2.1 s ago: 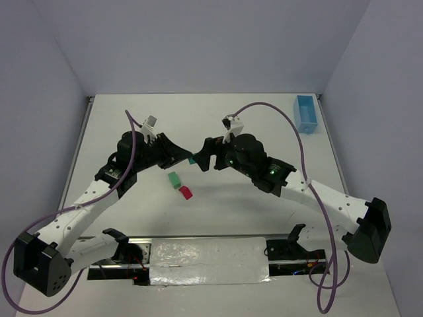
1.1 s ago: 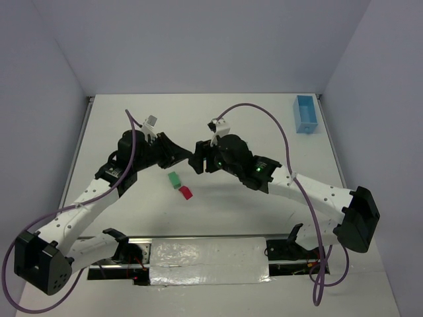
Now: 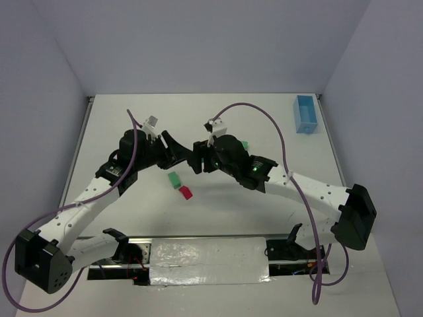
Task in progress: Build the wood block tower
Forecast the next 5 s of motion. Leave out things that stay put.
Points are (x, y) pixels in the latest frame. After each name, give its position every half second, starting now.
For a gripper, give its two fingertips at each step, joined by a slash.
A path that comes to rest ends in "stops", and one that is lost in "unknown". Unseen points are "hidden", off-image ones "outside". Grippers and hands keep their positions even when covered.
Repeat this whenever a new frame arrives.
robot's left gripper: (185, 158)/(193, 152) (148, 146)/(165, 134) (122, 155)/(145, 150) (126, 165)/(149, 162) (126, 166)/(150, 163) (127, 166)/(151, 163) (128, 166)/(151, 163) (128, 165)/(152, 163) (129, 164)/(153, 162) (129, 164)/(153, 162) (114, 167)/(138, 161)
robot's right gripper: (189, 161)/(203, 155) (213, 143)/(227, 143) (231, 135)/(245, 137) (232, 138)/(246, 139) (235, 137)/(249, 139) (235, 138)/(248, 139) (235, 140)/(249, 141) (235, 141)/(248, 142) (234, 140)/(250, 141) (233, 142)/(253, 144) (187, 152)/(206, 148)

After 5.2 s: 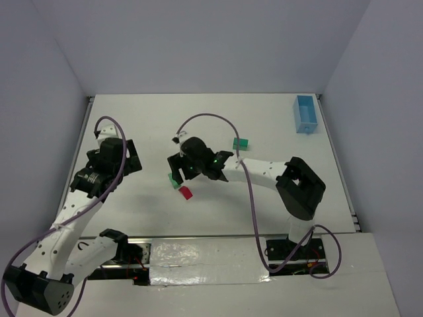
light green notched block: (174, 180) (174, 180) (176, 180) (180, 181) (181, 179) (184, 180) (182, 172) (180, 165) (180, 165) stops
robot's left gripper: (109, 167)/(133, 160) (106, 167)/(131, 159) (108, 167)/(132, 159) (141, 169)/(160, 162) (175, 178)/(182, 173) (180, 178)/(184, 175) (175, 169)/(179, 166) (173, 163)/(176, 159) (173, 164)/(177, 159) (172, 162)/(176, 158) (169, 162)/(177, 153)
robot's right gripper: (174, 176)/(188, 168) (166, 181)/(178, 173) (172, 180)/(177, 176) (180, 184)/(182, 177) (180, 184)/(181, 175) (182, 186)/(183, 176) (188, 184)/(198, 161) (179, 167)/(199, 162) (171, 168)/(190, 164) (173, 166)/(188, 163) (171, 165)/(187, 161)

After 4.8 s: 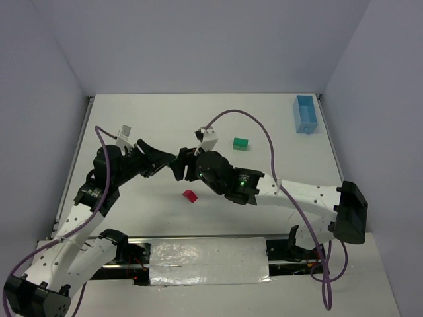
robot's left gripper: (170, 160)/(174, 155) (146, 146)/(160, 133) (107, 155)/(131, 146) (106, 164)/(131, 157) (108, 163)/(133, 157) stops
robot's right gripper: (171, 164)/(186, 161) (193, 154)/(208, 153) (231, 140)/(245, 143) (232, 134)/(246, 136) (235, 137)/(249, 138) stops

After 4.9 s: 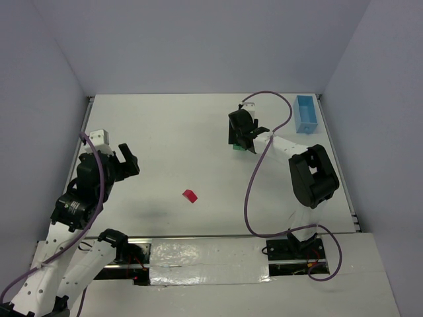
red roof block: (190, 196) (190, 196) (190, 196) (190, 196) (190, 196) (190, 196) (190, 196) (190, 196) hidden hidden (188, 186)
robot's left gripper: (111, 163)/(135, 157) (111, 163)/(135, 157) (111, 163)/(136, 157) (111, 163)/(136, 157) (111, 163)/(136, 157) (111, 163)/(136, 157) (112, 163)/(136, 157) (109, 163)/(134, 157) (110, 163)/(135, 157) (114, 163)/(139, 158) (166, 178)/(179, 174)
robot's right gripper: (235, 138)/(249, 139) (236, 139)/(250, 139) (235, 139)/(250, 139) (235, 139)/(250, 139) (235, 139)/(250, 140) (231, 139)/(252, 139) (209, 150)/(228, 145) (184, 203)/(194, 192) (185, 197)/(192, 188) (187, 197)/(192, 191) (191, 191)/(194, 183)

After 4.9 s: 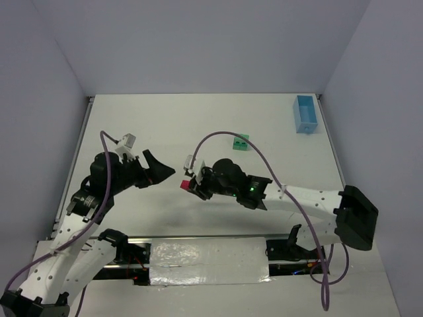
red roof block: (187, 186) (193, 187) (194, 185) (194, 180) (192, 177) (192, 173) (190, 171) (191, 171) (196, 173) stops
robot's left gripper: (159, 174)/(174, 170) (184, 189)/(190, 184) (191, 187)/(193, 186) (191, 180)/(193, 179) (190, 178)/(192, 176) (189, 174)/(191, 172) (188, 172)/(189, 170) (188, 172)/(190, 170) (194, 176)/(195, 175) stops
robot's right gripper: (187, 189)/(190, 181) (193, 192)/(195, 183) (193, 190)/(195, 181) (189, 197)/(196, 171) (192, 181)/(206, 163) (203, 163)/(220, 161) (199, 167)/(208, 167) (193, 168)/(205, 162) (207, 173)/(212, 161) (201, 181)/(200, 166) (203, 183)/(205, 166)

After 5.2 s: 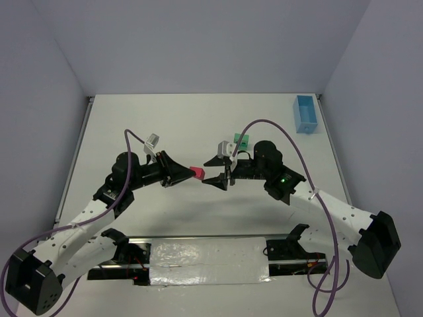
red roof block: (197, 173) (197, 172) (214, 138) (240, 120) (245, 124) (242, 131) stops
robot's left gripper: (193, 174)/(194, 172) (193, 174)/(194, 172) (163, 167)/(177, 158) (129, 165)/(152, 161) stops
robot's right gripper: (201, 181)/(203, 165) (197, 177)/(198, 168) (211, 149)/(213, 141) (245, 120)/(248, 113) (246, 114)/(246, 108) (241, 135)/(241, 129) stops

